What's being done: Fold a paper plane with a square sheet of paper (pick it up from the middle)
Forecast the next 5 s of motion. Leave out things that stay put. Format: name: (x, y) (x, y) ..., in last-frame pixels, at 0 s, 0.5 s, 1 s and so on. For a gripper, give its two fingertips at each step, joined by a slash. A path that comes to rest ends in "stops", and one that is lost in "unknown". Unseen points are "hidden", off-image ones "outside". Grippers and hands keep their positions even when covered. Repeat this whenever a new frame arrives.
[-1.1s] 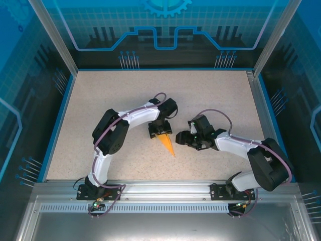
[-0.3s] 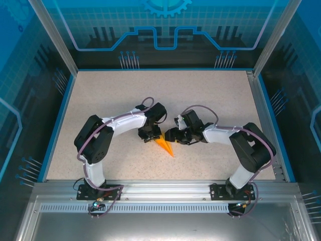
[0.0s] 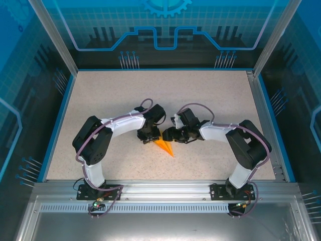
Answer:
orange paper plane: (161, 141) (161, 141) (161, 141) (161, 141) (161, 141) (161, 141) (161, 141) (160, 139) (165, 123) (168, 120) (168, 120)
robot's left gripper: (149, 142)/(154, 141) (149, 142)/(154, 140) (149, 143)/(154, 141) (149, 142)/(154, 141) (149, 143)/(154, 141) (149, 142)/(155, 140) (148, 143)/(153, 141) (148, 140)/(153, 138) (129, 138)/(135, 134) (126, 141)/(132, 136) (127, 140)/(132, 136)
robot's right gripper: (163, 139)/(170, 140) (162, 137)/(170, 138) (162, 141)/(169, 141) (161, 138)/(169, 139) (160, 143)/(167, 143) (159, 147)/(166, 146) (162, 146)/(166, 146) (161, 146)/(163, 146) (168, 127)/(168, 127) (170, 127)/(171, 126) (168, 128)/(172, 127)

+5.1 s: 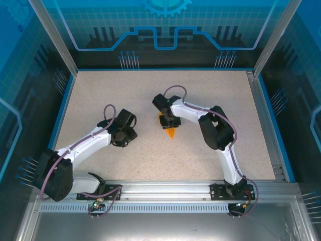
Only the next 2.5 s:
robot's left gripper: (127, 141)/(133, 136) (127, 141)/(133, 136) (121, 136)/(131, 130) (92, 128)/(110, 120) (95, 120)/(112, 116) (99, 115)/(116, 113)
robot's right gripper: (167, 128)/(172, 127) (166, 126)/(175, 125) (183, 106)/(197, 105) (221, 118)/(238, 120) (208, 115)/(223, 113) (207, 115)/(223, 112)

